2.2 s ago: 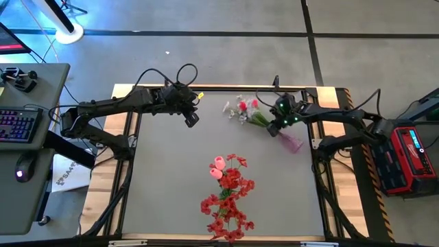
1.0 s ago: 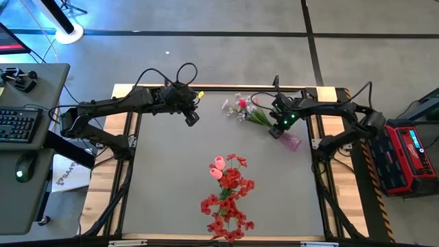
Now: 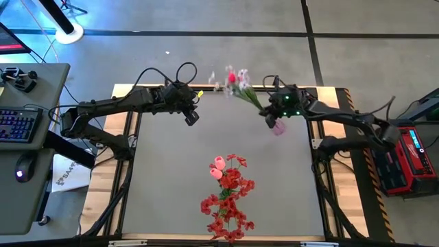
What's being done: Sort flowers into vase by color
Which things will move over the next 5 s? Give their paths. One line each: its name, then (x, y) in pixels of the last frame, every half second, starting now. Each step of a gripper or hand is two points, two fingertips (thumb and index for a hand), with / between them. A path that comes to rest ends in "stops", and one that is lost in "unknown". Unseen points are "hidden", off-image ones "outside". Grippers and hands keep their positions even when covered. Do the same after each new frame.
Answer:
purple glass vase: (274, 123) (272, 115) (272, 113) (263, 107) (249, 106) (236, 105) (229, 107) (227, 110) (224, 113) (222, 116) (219, 118)
bouquet of white blossoms and pink tulips: (241, 87) (256, 73) (264, 75) (254, 67) (240, 63) (226, 58) (217, 58) (210, 61) (211, 65) (214, 70) (217, 75)
robot's left gripper: (194, 103)/(196, 107) (193, 104)/(196, 107) (195, 103)/(198, 107) (210, 83)/(212, 87) (221, 84)/(222, 88) (224, 82)/(224, 94) (229, 92)/(227, 106) (230, 99)/(229, 108) (228, 103)/(228, 109) (227, 105)/(227, 110) (225, 106)/(225, 112)
robot's right gripper: (261, 113)/(262, 111) (269, 103)/(270, 101) (272, 104)/(273, 102) (256, 91)/(256, 88) (238, 85)/(237, 82) (232, 87)/(230, 84) (224, 93)/(222, 90) (222, 96)/(220, 92) (221, 100)/(220, 96) (222, 102)/(220, 98) (223, 105)/(222, 99)

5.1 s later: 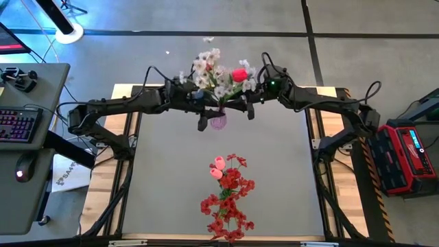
purple glass vase: (219, 119) (220, 118) (220, 118) (221, 119) (227, 111) (249, 103) (268, 107) (274, 109) (278, 109) stops
bouquet of white blossoms and pink tulips: (218, 76) (217, 76) (217, 77) (216, 75) (220, 63) (245, 57) (269, 68) (279, 72) (285, 74) (290, 75) (291, 76)
robot's left gripper: (224, 107)/(224, 113) (225, 106)/(225, 112) (225, 106)/(225, 112) (225, 107)/(225, 112) (218, 102)/(219, 109) (205, 93)/(207, 102) (204, 95)/(207, 103) (203, 94)/(206, 103) (202, 92)/(205, 100) (202, 92)/(205, 100) (203, 96)/(206, 104)
robot's right gripper: (223, 104)/(222, 99) (223, 104)/(222, 97) (220, 109)/(219, 101) (220, 107)/(220, 103) (223, 100)/(223, 97) (247, 88)/(248, 85) (269, 98)/(270, 96) (282, 100)/(284, 99) (282, 101)/(287, 97) (280, 108)/(288, 103) (281, 114)/(288, 110)

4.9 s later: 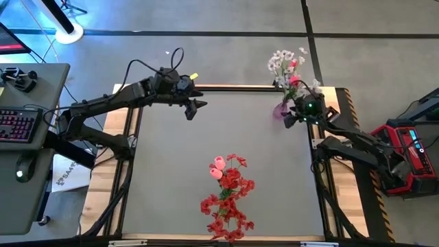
robot's left gripper: (203, 95)/(206, 103) (205, 98)/(208, 106) (207, 100)/(210, 108) (210, 111)/(211, 115) (199, 107)/(199, 107) (193, 123)/(193, 123) (188, 126)/(188, 126) (178, 129)/(178, 129) (176, 137)/(176, 137) (173, 137)/(173, 137) (176, 141)/(176, 141)
robot's right gripper: (282, 113)/(290, 109) (274, 123)/(281, 119) (265, 132)/(269, 127) (266, 133)/(265, 130) (290, 120)/(290, 120) (299, 121)/(299, 121) (292, 121)/(292, 121) (285, 128)/(285, 128) (279, 133)/(279, 133) stops

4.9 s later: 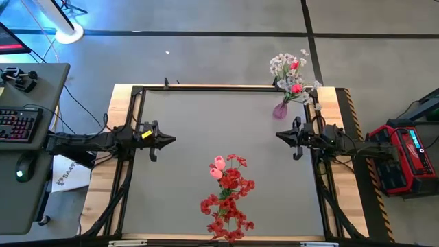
human hand: outside outside outside outside (7, 178)/(33, 163) (12, 173)/(33, 163) outside outside outside outside (14, 169)/(35, 156)

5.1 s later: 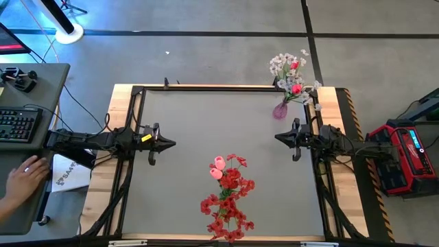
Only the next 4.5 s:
human hand: (14, 169)/(35, 156) (14, 168)/(32, 154) (12, 167)/(23, 155) (12, 169)/(23, 156) (12, 169)/(21, 156) outside outside outside (11, 169)/(27, 159) (13, 167)/(26, 154)

